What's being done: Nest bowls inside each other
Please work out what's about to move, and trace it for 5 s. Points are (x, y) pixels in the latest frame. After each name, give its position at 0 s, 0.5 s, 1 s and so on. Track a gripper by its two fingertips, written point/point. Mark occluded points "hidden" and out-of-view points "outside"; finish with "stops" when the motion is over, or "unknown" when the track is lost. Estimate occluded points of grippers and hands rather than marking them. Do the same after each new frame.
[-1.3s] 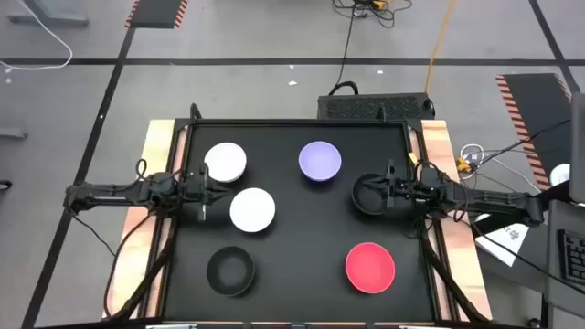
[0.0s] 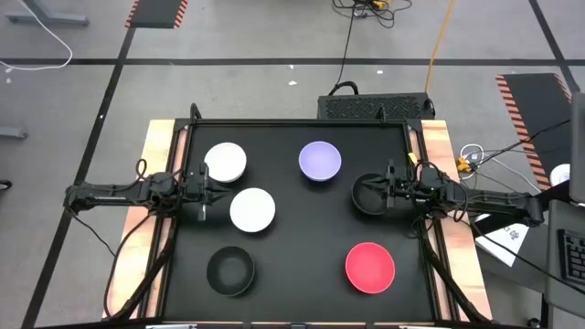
left gripper: (232, 191)/(232, 191) (232, 191)/(232, 191) (232, 191)/(232, 191) (232, 191)/(232, 191) (231, 190)/(231, 190) (230, 188)/(230, 188) (229, 188)/(229, 188) (226, 190)/(226, 190) (225, 185)/(225, 185) stops
right gripper: (362, 183)/(362, 183) (362, 183)/(362, 183) (362, 183)/(362, 183) (362, 183)/(362, 183) (362, 182)/(362, 182) (363, 182)/(363, 182) (364, 179)/(364, 179) (365, 177)/(365, 177) (365, 174)/(365, 174) (367, 169)/(367, 169) (373, 164)/(369, 170)

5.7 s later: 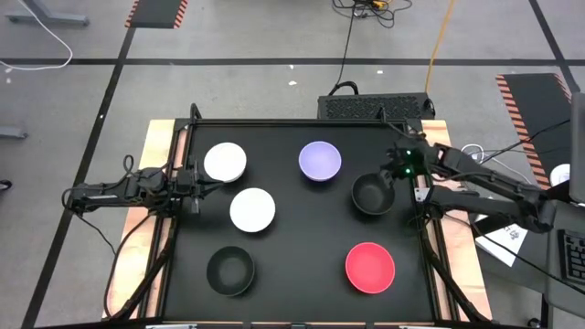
black bowl: (373, 194) (373, 194) (373, 194) (373, 194) (371, 195) (364, 190) (358, 183) (352, 184) (348, 189) (346, 184) (340, 173)
right gripper: (384, 166)/(378, 175) (388, 172)/(379, 180) (389, 175)/(381, 183) (390, 178)/(382, 186) (387, 181)/(384, 185) (379, 177)/(377, 179) (376, 171)/(373, 173) (370, 168)/(368, 171) (365, 171)/(363, 174) (361, 165)/(360, 168) (354, 155)/(353, 158)

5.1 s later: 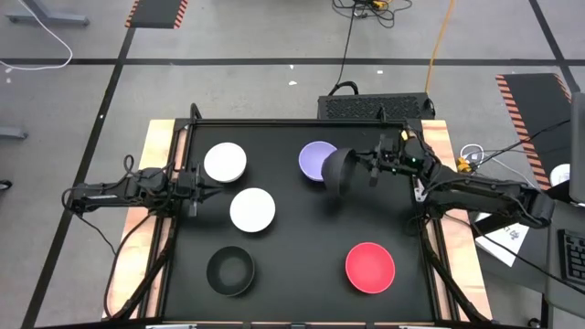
black bowl: (339, 171) (331, 159) (331, 143) (328, 148) (325, 152) (322, 156) (322, 157) (321, 160) (323, 163) (327, 164) (326, 167)
right gripper: (353, 153)/(352, 155) (346, 141)/(345, 143) (349, 129)/(347, 132) (344, 133)/(342, 136) (338, 136)/(336, 140) (333, 140)/(331, 143) (333, 140)/(331, 144) (330, 143)/(329, 147) (332, 145)/(330, 149) (334, 146)/(333, 151) (336, 146)/(331, 154)

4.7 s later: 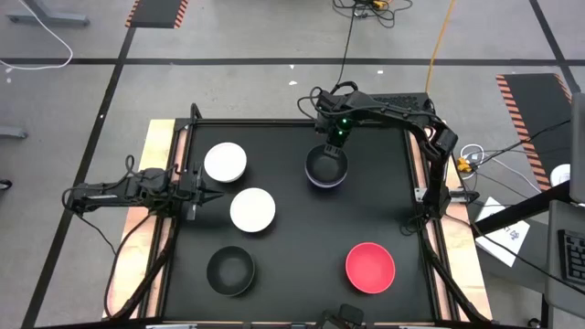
right gripper: (335, 145)/(332, 152) (336, 147)/(331, 156) (336, 145)/(330, 155) (335, 143)/(329, 153) (332, 141)/(325, 150) (326, 138)/(319, 147) (323, 136)/(315, 144) (330, 133)/(324, 141) (359, 136)/(353, 142) (367, 150)/(362, 154) (370, 165)/(367, 167)

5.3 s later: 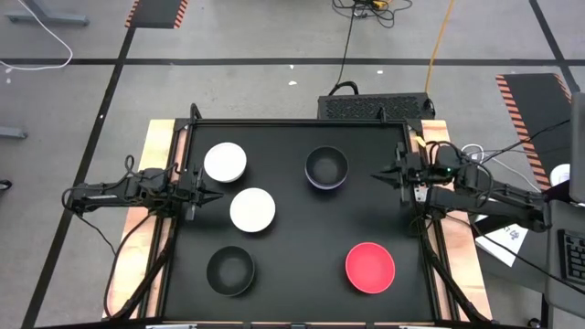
left gripper: (224, 195)/(224, 195) (224, 195)/(224, 195) (224, 194)/(224, 194) (226, 182)/(226, 183) (229, 170)/(229, 171) (226, 150)/(232, 160) (228, 148)/(237, 159) (224, 155)/(232, 166) (221, 162)/(227, 173) (219, 166)/(224, 178) (218, 169)/(222, 180)

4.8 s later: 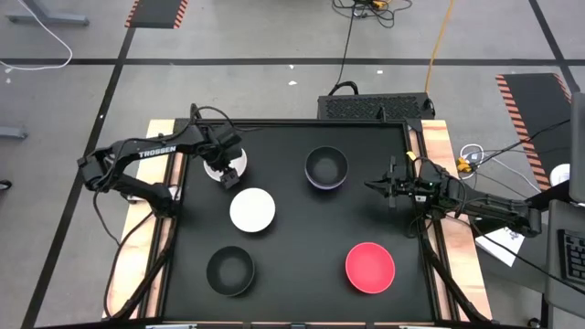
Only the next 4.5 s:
white bowl: (225, 163) (225, 163) (227, 161) (227, 161) (227, 161) (227, 161) (226, 159) (230, 154) (232, 147) (234, 146)
left gripper: (218, 168)/(222, 180) (218, 169)/(222, 180) (220, 167)/(225, 178) (220, 167)/(225, 178) (220, 170)/(224, 180) (222, 171)/(223, 179) (223, 173)/(224, 177) (227, 169)/(228, 173) (232, 163)/(233, 166) (234, 163)/(235, 167)

